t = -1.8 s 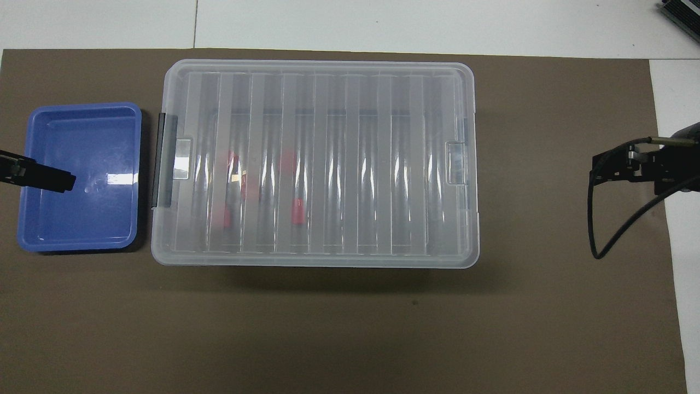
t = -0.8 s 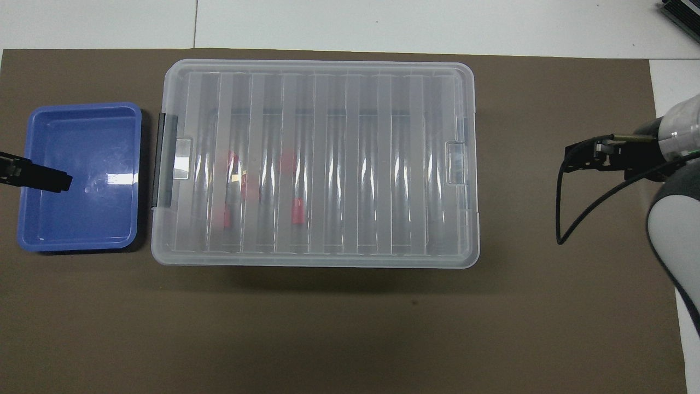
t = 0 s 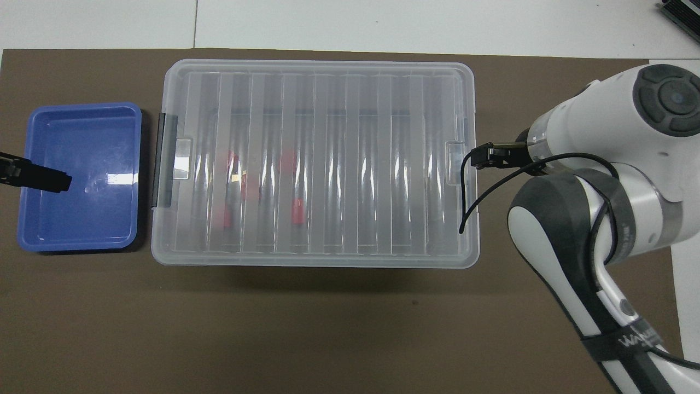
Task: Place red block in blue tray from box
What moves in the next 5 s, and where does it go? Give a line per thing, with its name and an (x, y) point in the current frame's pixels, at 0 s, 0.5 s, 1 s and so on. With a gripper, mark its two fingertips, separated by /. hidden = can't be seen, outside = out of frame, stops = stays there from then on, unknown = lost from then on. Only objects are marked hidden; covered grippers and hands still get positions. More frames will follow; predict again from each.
clear plastic box lid: (317, 163) (317, 163) (323, 163) (352, 164) (387, 164) (413, 164) (433, 165) (443, 165) stops
robot's left gripper: (60, 182)/outside (60, 182)/outside (60, 182)/outside (60, 182)/outside (60, 182)/outside (60, 182)/outside (60, 182)/outside (85, 175)/(21, 169) (197, 151)/(138, 164) (252, 136)/(208, 146) (260, 148)/(222, 157)
robot's right gripper: (528, 166)/(480, 164) (503, 173)/(457, 173) (519, 172)/(472, 171) (546, 171)/(500, 174) (580, 170)/(535, 181) (607, 169)/(564, 183) (623, 168)/(581, 186) (633, 169)/(591, 187) (648, 174)/(601, 188) (615, 175)/(562, 176) (617, 166)/(559, 161)

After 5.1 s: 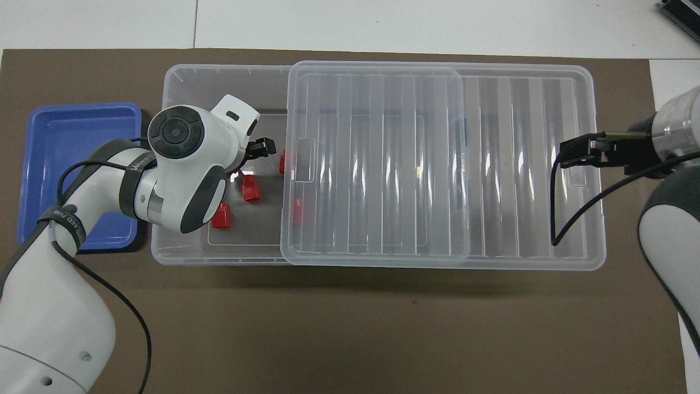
clear plastic box lid: (443, 165) (443, 165) (443, 165) (443, 165) (443, 165) (443, 165) (443, 165) (443, 165) (443, 165) (431, 164) (397, 164)
red block: (250, 188) (250, 188) (251, 188) (257, 189) (230, 181) (148, 170) (82, 164) (65, 179) (81, 184) (88, 184) (89, 185)
robot's left gripper: (261, 152)/(223, 161) (271, 174)/(234, 185) (273, 178)/(240, 188) (264, 183)/(251, 187) (238, 173)/(222, 178) (162, 164)/(143, 165) (90, 158)/(72, 157) (71, 181)/(55, 178) (87, 185)/(72, 182) (95, 185)/(80, 182) (94, 184)/(80, 182)
robot's right gripper: (626, 168)/(566, 162) (638, 179)/(576, 170) (639, 176)/(578, 168) (640, 177)/(579, 168) (641, 177)/(580, 168) (635, 172)/(592, 164) (634, 161)/(633, 161) (633, 167)/(633, 167) (618, 172)/(617, 172) (594, 169)/(594, 169) (555, 169)/(555, 169)

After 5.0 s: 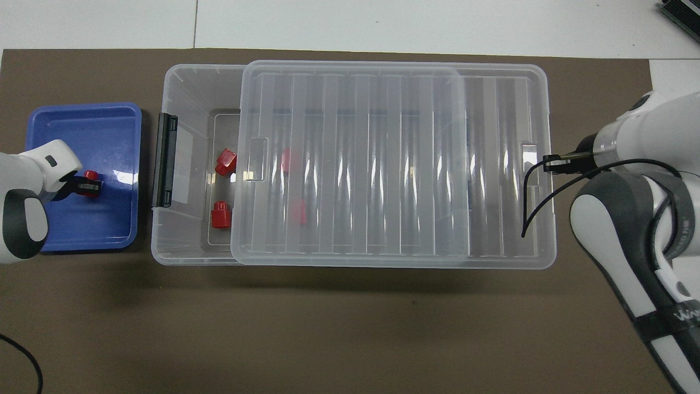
clear plastic box lid: (395, 164) (351, 163) (336, 163) (329, 163) (319, 163) stops
robot's left gripper: (95, 184)/(79, 182) (107, 188)/(68, 182) (83, 164)/(38, 160) (93, 154)/(43, 150) (103, 151)/(51, 147) (110, 180)/(52, 171) (112, 188)/(50, 179) (122, 185)/(62, 175) (125, 186)/(65, 177) (130, 183)/(71, 174) (129, 180)/(71, 171)
robot's right gripper: (552, 169)/(552, 169) (510, 176)/(509, 176) (495, 181)/(495, 181) (491, 182)/(491, 183) (482, 185)/(482, 185) (493, 184)/(493, 184) (563, 189)/(550, 189) (632, 182)/(574, 174) (664, 182)/(603, 172) (659, 185)/(599, 175) (659, 185)/(598, 176)

